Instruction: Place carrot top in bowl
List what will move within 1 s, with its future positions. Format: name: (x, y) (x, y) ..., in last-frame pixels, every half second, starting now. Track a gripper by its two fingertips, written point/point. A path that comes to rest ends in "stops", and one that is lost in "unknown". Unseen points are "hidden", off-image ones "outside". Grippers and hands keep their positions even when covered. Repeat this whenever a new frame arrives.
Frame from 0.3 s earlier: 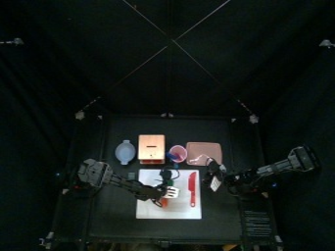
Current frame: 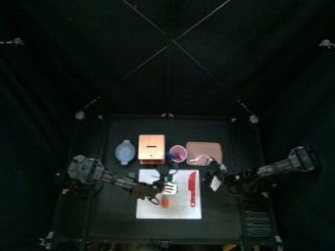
green carrot top: (169, 180) (153, 174) (135, 161)
left gripper: (173, 183)/(172, 192) (157, 177)/(156, 186) (137, 164)/(136, 173)

